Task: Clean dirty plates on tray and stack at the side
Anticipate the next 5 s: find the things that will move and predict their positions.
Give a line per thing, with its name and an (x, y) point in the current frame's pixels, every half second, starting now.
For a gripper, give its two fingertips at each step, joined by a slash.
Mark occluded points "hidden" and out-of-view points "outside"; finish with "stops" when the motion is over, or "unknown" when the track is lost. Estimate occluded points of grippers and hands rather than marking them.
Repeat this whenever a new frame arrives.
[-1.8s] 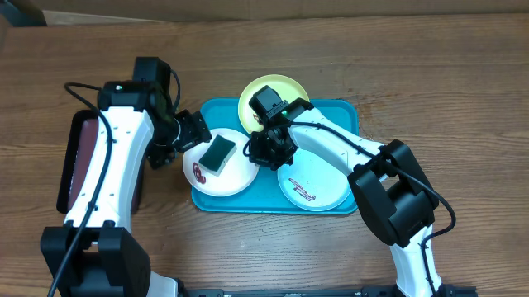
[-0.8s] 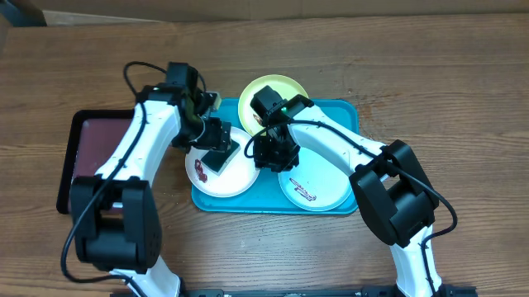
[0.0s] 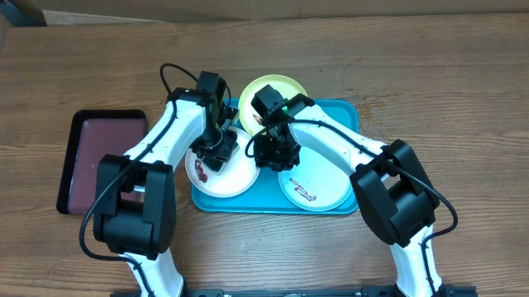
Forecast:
green sponge: (218, 155) (218, 152) (213, 145) (204, 147) (205, 147) (209, 146) (217, 150) (226, 158) (224, 160) (206, 159) (218, 148)
white plate: (222, 163) (223, 163) (223, 163) (224, 163) (228, 162) (231, 159) (233, 156) (232, 152) stops
yellow plate: (274, 108) (274, 108) (274, 108) (274, 108) (277, 107) (283, 107) (287, 106) stops
robot's left gripper: (213, 154)/(225, 157) (221, 143)/(222, 143) (207, 138)/(208, 138) (203, 139)/(203, 139) (203, 139)/(203, 139) (207, 138)/(207, 138) (214, 145)/(215, 144) (225, 151)/(225, 151) (223, 153)/(223, 153) (197, 154)/(197, 154) (223, 127)/(223, 127)
robot's right gripper: (258, 168)/(272, 169) (252, 160)/(268, 157) (254, 152)/(266, 148) (258, 153)/(262, 152) (263, 157)/(264, 157) (269, 161)/(269, 161) stops

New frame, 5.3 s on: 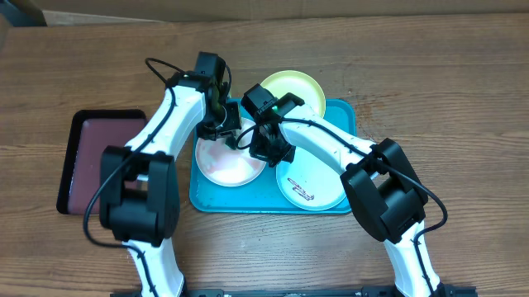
green sponge: (231, 139) (234, 148) (198, 156) (214, 154) (231, 153) (217, 161) (196, 169) hidden hidden (115, 162) (114, 171)
white plate: (231, 152) (231, 153) (225, 154) (227, 154) (230, 153) (227, 156) (226, 156) (227, 151) (226, 145) (224, 140) hidden
robot's left gripper: (232, 134)/(232, 134) (227, 142)/(227, 142) (191, 149)/(191, 149) (204, 130)/(204, 130) (230, 146)/(230, 146) (214, 155)/(214, 155) (177, 162)/(177, 162) (150, 125)/(151, 124) (102, 142)/(102, 142) (107, 158)/(107, 158) (103, 171)/(103, 170)
robot's right gripper: (268, 159)/(268, 159) (268, 159)/(268, 159) (263, 159)/(263, 159) (268, 159)/(268, 159) (268, 159)/(268, 159) (266, 160)/(266, 160) (260, 162)/(260, 162) (263, 160)/(263, 160) (251, 145)/(251, 145) (261, 129)/(261, 129) (277, 112)/(277, 112)

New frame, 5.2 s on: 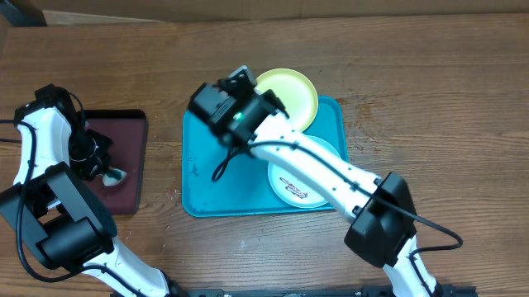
white plate: hidden (232, 124) (234, 119) (257, 102) (333, 93) (396, 106) (412, 117) stops
robot's right gripper: (274, 107)/(275, 107) (249, 111)/(249, 111) (249, 111)/(249, 111) (284, 108)/(284, 108) (383, 106)/(383, 106) (440, 127)/(440, 127) (431, 136)/(443, 147) (351, 85)/(376, 85) (297, 89)/(324, 78) (302, 93)/(316, 87) (307, 93)/(307, 93)

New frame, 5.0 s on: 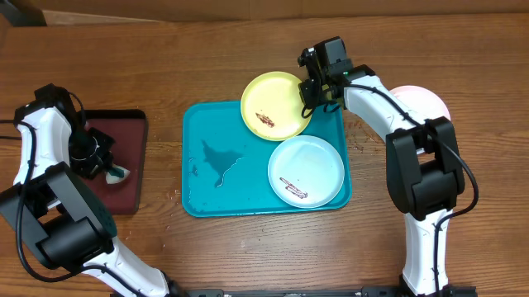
green sponge: (117, 172) (130, 155) (146, 137) (166, 138) (187, 139) (207, 140) (212, 142) (217, 145) (222, 147) (230, 156) (207, 167)
yellow plate: (277, 106) (255, 120) (230, 144) (230, 145) (231, 146) (231, 148) (231, 150) (230, 152) (230, 153) (229, 154) (226, 158)
robot's left gripper: (109, 170)/(109, 170) (125, 156)/(126, 155) (145, 137)/(145, 137) (182, 127)/(182, 127) (207, 133)/(207, 133) (202, 135)/(202, 135) (202, 136)/(202, 136) (203, 135)/(203, 135) (219, 141)/(220, 141) (225, 153)/(225, 153) (200, 167)/(200, 167)
robot's right gripper: (307, 93)/(307, 93) (288, 110)/(288, 110) (267, 142)/(267, 142) (267, 158)/(267, 158) (255, 166)/(270, 169) (247, 139)/(263, 135) (258, 140)/(271, 137) (265, 147)/(269, 146) (265, 147)/(265, 147) (264, 147)/(264, 147) (259, 151)/(260, 151)

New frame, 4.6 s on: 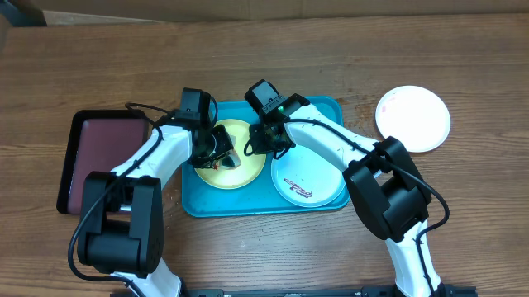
green sponge: (231, 158) (201, 170) (215, 150) (226, 158) (199, 159) (209, 147) (219, 148) (192, 160) (133, 141) (99, 164) (95, 170)
yellow plate: (229, 154) (225, 158) (223, 159) (224, 159) (224, 159) (223, 158) (224, 158) (220, 158) (225, 151) (231, 126) (235, 108)
robot's left gripper: (222, 155)/(223, 154) (191, 170)/(192, 170) (214, 134)/(214, 134) (223, 155)/(224, 155) (186, 167)/(187, 167) (211, 132)/(211, 132) (221, 143)/(222, 143) (182, 157)/(183, 157) (123, 138)/(123, 138) (81, 169)/(81, 168) (84, 167)/(84, 167)
robot's right gripper: (264, 147)/(264, 147) (259, 151)/(260, 151) (259, 151)/(259, 151) (261, 150)/(261, 150) (259, 151)/(259, 151) (260, 150)/(260, 150) (260, 150)/(260, 150) (256, 151)/(256, 151) (262, 144)/(262, 144) (266, 107)/(266, 107) (256, 95)/(256, 95)

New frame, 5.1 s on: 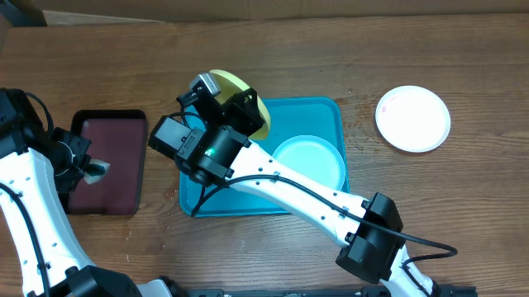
yellow plate: (236, 105) (242, 104) (328, 92) (398, 86) (410, 106) (414, 117) stops
light blue plate: (307, 172) (307, 172) (307, 172) (307, 172) (307, 172) (307, 172) (307, 172) (307, 172) (307, 172) (292, 169) (273, 166)
robot's right gripper: (257, 93)/(257, 93) (260, 92)/(260, 92) (332, 84)/(332, 84) (457, 106)/(457, 106) (452, 125)/(453, 125) (433, 128)/(452, 143) (375, 134)/(392, 143) (323, 149)/(343, 143) (324, 156)/(342, 149) (322, 159)/(331, 156) (287, 147)/(294, 148)

